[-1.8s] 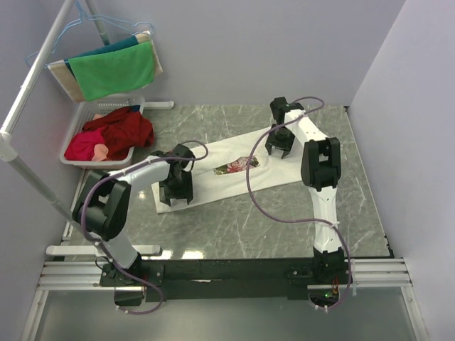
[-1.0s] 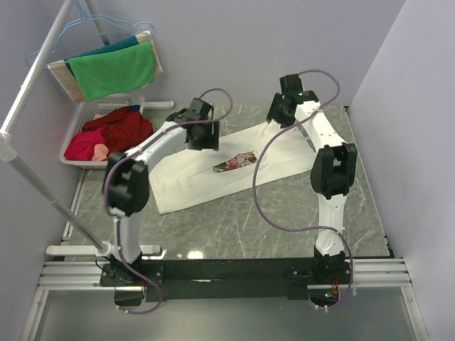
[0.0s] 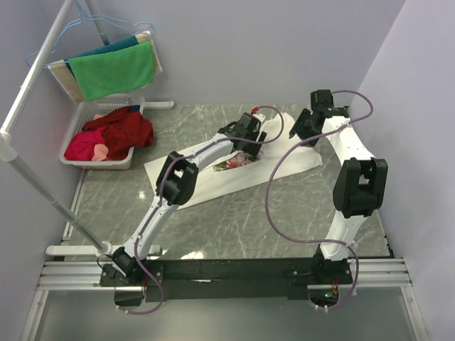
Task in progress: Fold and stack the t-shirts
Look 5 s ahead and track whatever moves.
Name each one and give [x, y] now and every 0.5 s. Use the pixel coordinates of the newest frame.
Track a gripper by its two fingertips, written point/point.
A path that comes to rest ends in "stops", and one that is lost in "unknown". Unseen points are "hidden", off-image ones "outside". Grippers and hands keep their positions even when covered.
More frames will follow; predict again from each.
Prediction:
white t-shirt with floral print: [233, 163] [228, 158] [218, 155] [215, 154] [216, 153] [216, 153] [220, 159] [232, 174] [242, 191] [248, 201] [244, 195]
robot's left gripper: [241, 145]/[256, 152] [233, 140]/[251, 144] [218, 134]/[236, 135] [190, 119]/[209, 117] [172, 114]/[192, 111] [173, 115]/[192, 113] [174, 116]/[193, 114] [186, 120]/[206, 119] [226, 129]/[245, 130] [242, 147]/[261, 148] [239, 145]/[258, 146]
robot's right gripper: [291, 137]/[301, 144] [290, 152]/[300, 158] [276, 157]/[286, 161] [223, 170]/[234, 169] [184, 178]/[194, 175] [177, 190]/[187, 186] [194, 202]/[204, 197] [224, 221]/[234, 216] [252, 239]/[263, 235] [260, 241]/[272, 238] [263, 210]/[277, 209]

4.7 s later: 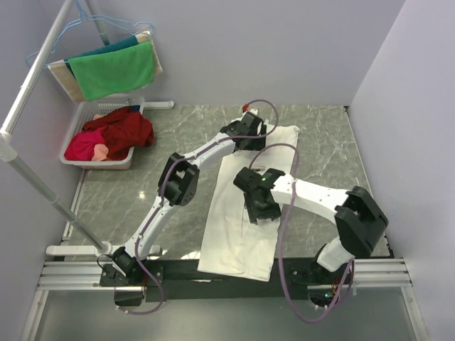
white t-shirt with floral print: [249, 201] [240, 190] [231, 178] stops
robot's left gripper: [242, 146]/[261, 148] [232, 143]/[251, 142] [213, 131]/[232, 126] [211, 124]/[231, 122] [181, 170]/[199, 168] [187, 201]/[202, 198] [193, 226]/[207, 223] [191, 243]/[203, 240] [194, 247]/[204, 245] [199, 246]/[202, 245] [199, 245]/[199, 245]
robot's right gripper: [257, 222]/[271, 219] [269, 207]/[284, 207] [273, 206]/[288, 207] [265, 204]/[278, 204] [260, 208]/[273, 208] [258, 209]/[271, 209] [264, 227]/[276, 227] [260, 240]/[271, 240] [257, 242]/[264, 241] [258, 241]/[259, 241] [263, 243]/[263, 243]

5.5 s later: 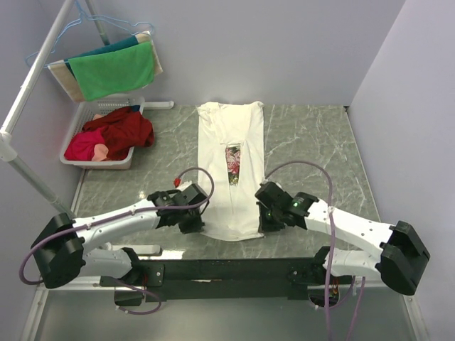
white t-shirt with floral print: [231, 171] [231, 158] [231, 150] [231, 145] [231, 145] [231, 145] [231, 145] [231, 145] [231, 145] [228, 151] [227, 171]
robot's left gripper: [201, 230]/[201, 230] [206, 193]/[206, 193] [200, 161]/[200, 161] [204, 148]/[205, 148] [194, 134]/[207, 130] [189, 156]/[202, 153] [193, 176]/[203, 172] [196, 177]/[204, 173] [198, 180]/[203, 177] [200, 188]/[200, 188] [200, 213]/[200, 213]
robot's right gripper: [260, 230]/[260, 230] [262, 195]/[262, 195] [255, 162]/[255, 162] [256, 151]/[256, 151] [252, 130]/[258, 133] [256, 139]/[268, 143] [257, 168]/[269, 172] [254, 179]/[266, 183] [256, 182]/[260, 183] [258, 187]/[258, 187] [262, 207]/[262, 207]

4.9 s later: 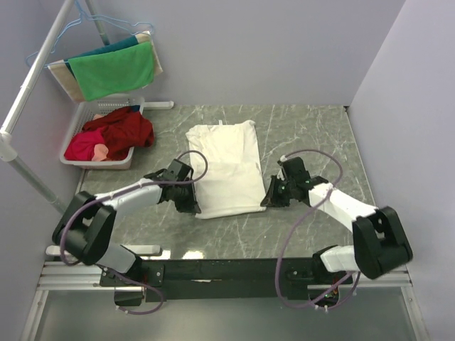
white t-shirt with floral print: [227, 170] [230, 178] [229, 167] [228, 161] [227, 156] [227, 156] [227, 156] [227, 156] [225, 153] [220, 150] [220, 150]
robot's left gripper: [200, 211]/[200, 211] [200, 206]/[200, 206] [199, 186]/[199, 186] [200, 145]/[200, 145] [195, 143]/[199, 142] [176, 124]/[190, 118] [194, 133]/[196, 132] [206, 147]/[206, 147] [202, 138]/[202, 138] [195, 136]/[197, 135] [186, 128]/[192, 126]
robot's right gripper: [262, 204]/[262, 204] [267, 211]/[267, 211] [264, 180]/[264, 180] [254, 142]/[254, 142] [247, 134]/[249, 135] [252, 116]/[258, 119] [246, 131]/[252, 133] [245, 137]/[246, 138] [244, 131]/[244, 131] [250, 138]/[250, 138] [253, 136]/[254, 136]

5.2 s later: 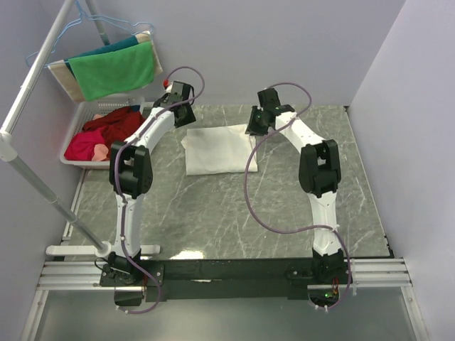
white t-shirt with floral print: [220, 150] [220, 151] [220, 152] [218, 154] [217, 155] [216, 156] [216, 156] [213, 156] [211, 154] [230, 144] [267, 133]
robot's left gripper: [184, 124]/[191, 122] [195, 156]/[201, 154] [187, 170]/[192, 169] [184, 173]/[188, 172] [172, 170]/[179, 168] [168, 158]/[177, 155] [168, 164]/[177, 161] [165, 162]/[173, 159] [161, 160]/[169, 157] [161, 160]/[169, 156] [162, 152]/[170, 149]
robot's right gripper: [246, 133]/[249, 134] [238, 149]/[241, 150] [242, 163]/[244, 164] [246, 164]/[247, 164] [254, 162]/[267, 166] [250, 152]/[263, 157] [243, 154]/[255, 159] [234, 151]/[242, 157] [233, 159]/[233, 159] [253, 142]/[253, 142] [294, 129]/[294, 129]

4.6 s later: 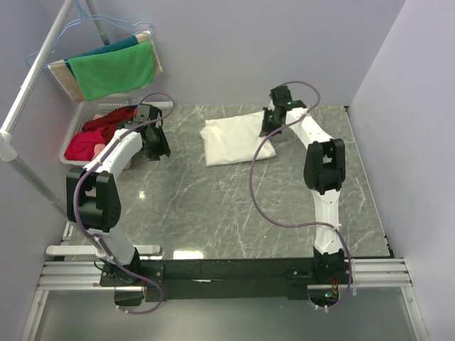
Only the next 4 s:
white t-shirt with floral print: [238, 139] [274, 131] [316, 127] [328, 124] stops
robot's left gripper: [161, 159]/[169, 156] [162, 152]/[170, 149] [166, 148]/[173, 145] [172, 148]/[180, 146] [174, 148]/[182, 145] [167, 145]/[183, 140] [162, 142]/[184, 135] [171, 144]/[194, 140] [179, 145]/[202, 142]
robot's right gripper: [262, 136]/[262, 136] [300, 131]/[300, 131] [346, 135]/[346, 135] [351, 126]/[355, 126] [351, 120]/[363, 123] [301, 109]/[314, 110] [258, 119]/[274, 119] [248, 156]/[263, 155] [245, 156]/[259, 156]

